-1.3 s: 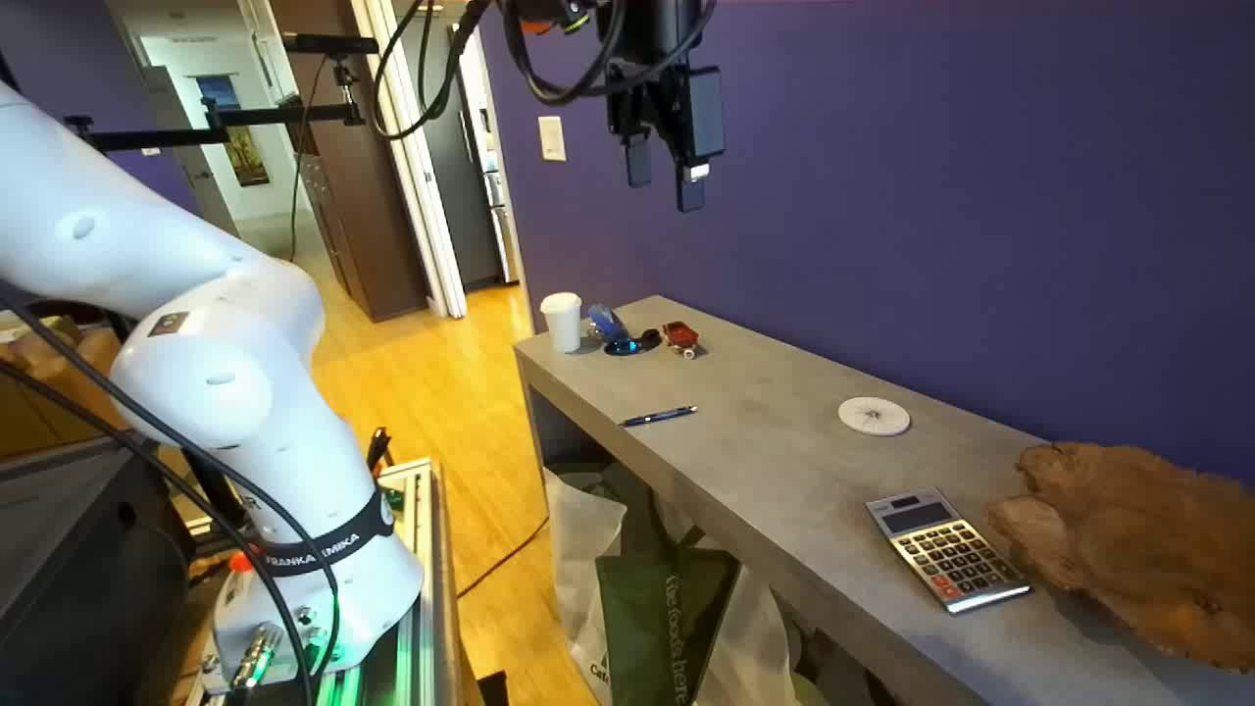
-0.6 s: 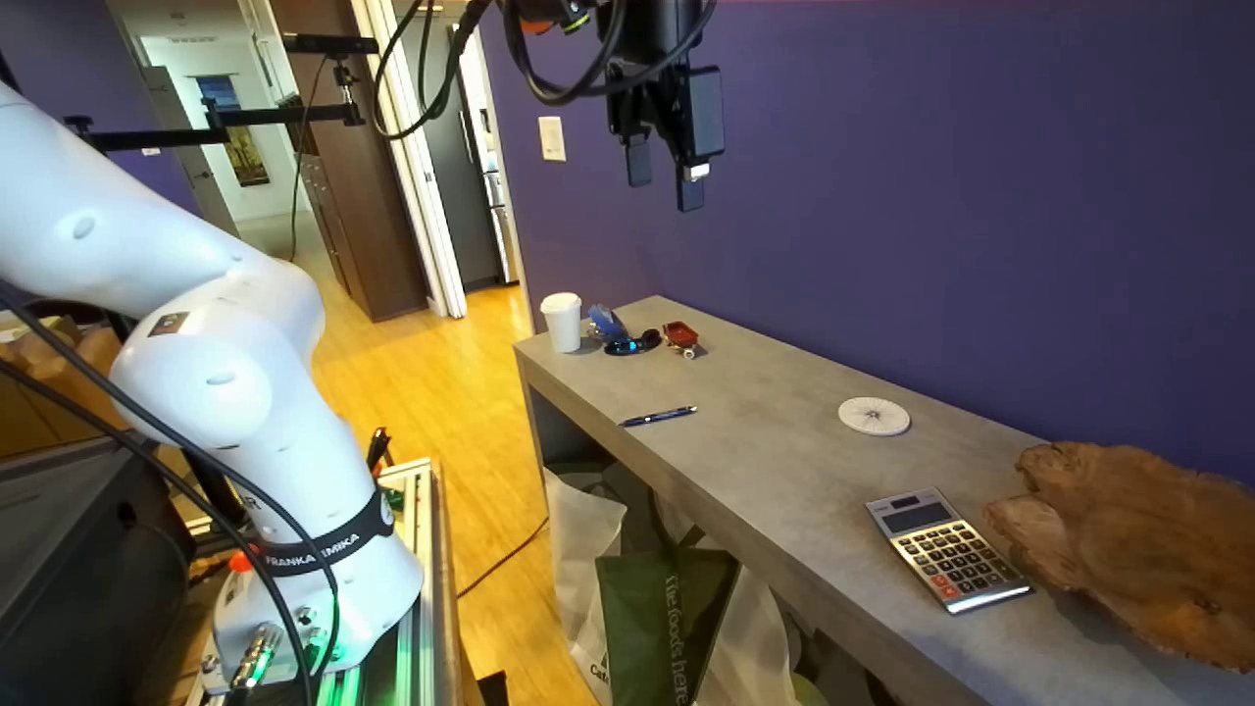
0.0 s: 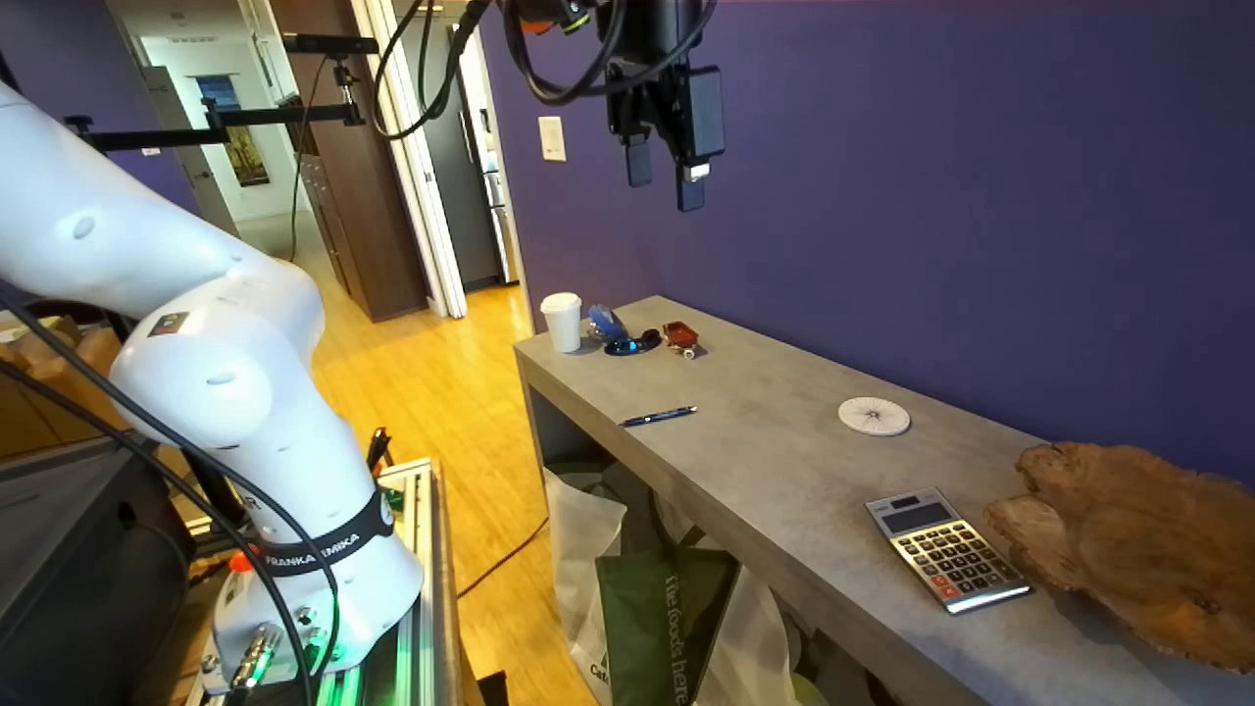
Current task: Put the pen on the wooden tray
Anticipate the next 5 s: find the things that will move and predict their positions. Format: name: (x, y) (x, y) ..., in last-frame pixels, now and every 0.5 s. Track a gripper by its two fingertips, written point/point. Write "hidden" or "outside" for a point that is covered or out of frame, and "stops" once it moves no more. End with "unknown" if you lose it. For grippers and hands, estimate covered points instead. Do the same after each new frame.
gripper: (693, 208)/(647, 187) (691, 222)/(648, 199) (648, 288)/(624, 266) (620, 340)/(611, 319) (614, 356)/(606, 335) (614, 357)/(606, 336) (601, 380)/(593, 358) (615, 406)/(609, 380) (633, 425)/(627, 397) (640, 427)/(635, 410) (644, 424)/(641, 415)

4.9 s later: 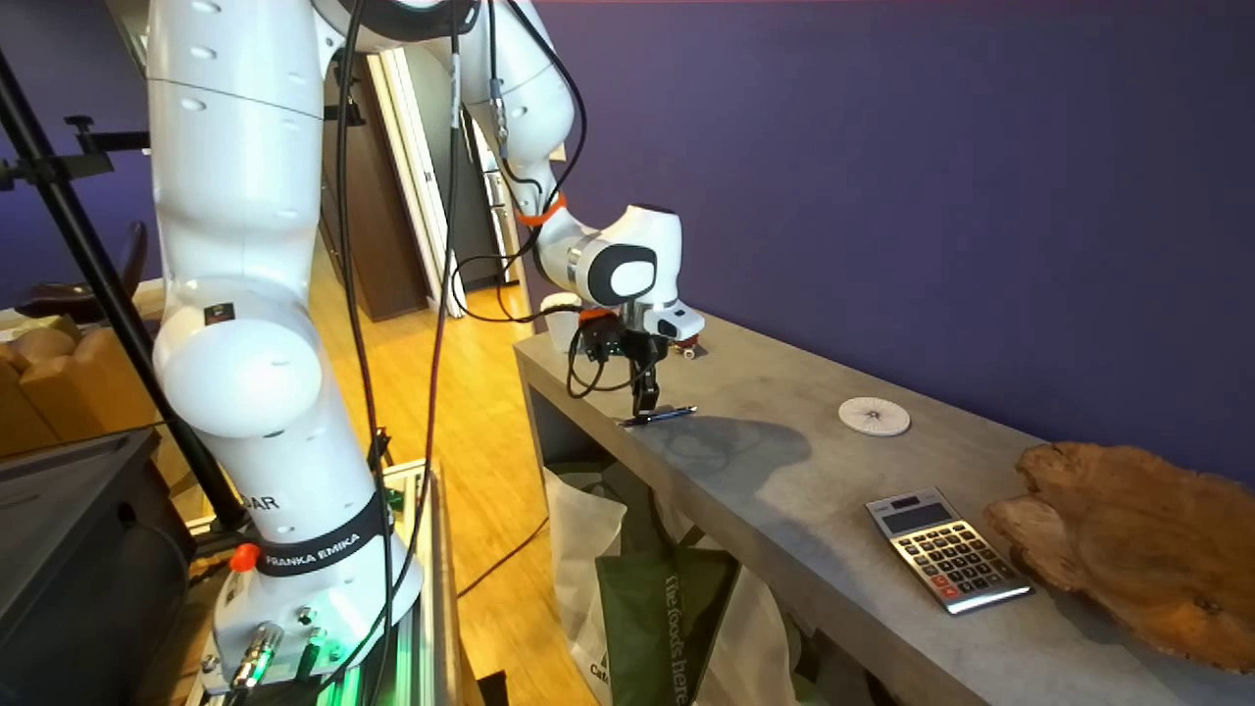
dark blue pen: (657, 416) (657, 416) (678, 396) (739, 357) (764, 343) (832, 346) (966, 381) (1022, 417) (1063, 449) (1080, 503) (1102, 526)
gripper: (643, 424)/(640, 416) (649, 425)/(646, 417) (658, 412)/(657, 408) (734, 361)/(732, 358) (750, 353)/(748, 350) (803, 352)/(802, 349) (943, 388)/(943, 383) (1037, 445)/(1040, 439) (1035, 453)/(1037, 447) (1056, 512)/(1054, 505) (1082, 536)/(1074, 523)

